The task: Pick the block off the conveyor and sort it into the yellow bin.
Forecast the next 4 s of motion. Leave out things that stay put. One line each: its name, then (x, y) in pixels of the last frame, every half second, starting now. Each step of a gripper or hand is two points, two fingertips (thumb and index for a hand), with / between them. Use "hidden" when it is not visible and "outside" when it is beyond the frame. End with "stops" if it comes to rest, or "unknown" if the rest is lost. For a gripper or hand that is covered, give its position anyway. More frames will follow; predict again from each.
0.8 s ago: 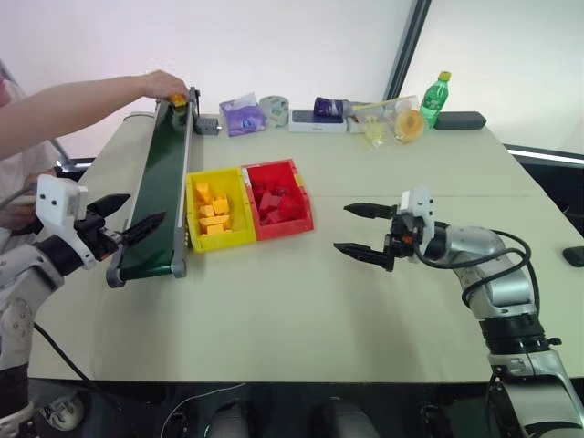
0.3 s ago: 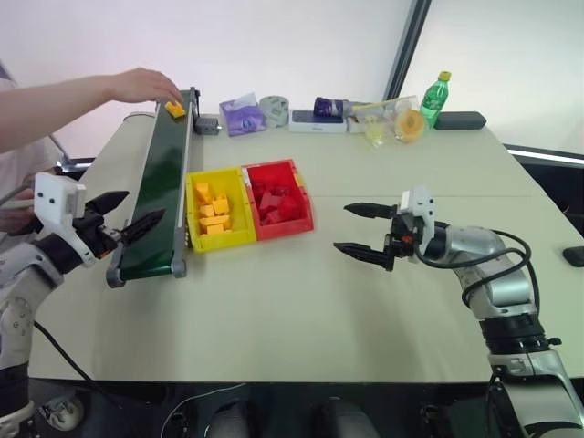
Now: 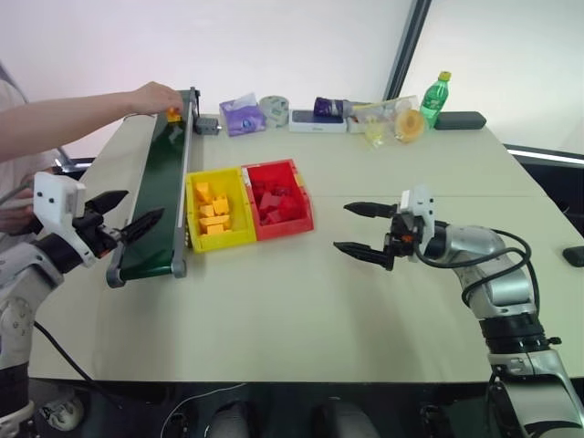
yellow toy block: (173, 113) (171, 126) (169, 140) (166, 155) (163, 172) (157, 192) (156, 207) (171, 181) (211, 198)
left gripper: (129, 192)/(164, 208) (127, 191)/(164, 206) (94, 184)/(138, 193) (90, 188)/(135, 194) (102, 188)/(145, 190) (124, 191)/(165, 189) (141, 196)/(163, 196) (162, 165)/(182, 166) (198, 180)/(232, 180)
hand on the right: (170, 109)/(182, 111) (44, 185)/(55, 180) (44, 183)/(55, 178) (39, 178)/(50, 180) (39, 169)/(50, 178) (42, 167)/(53, 179) stops

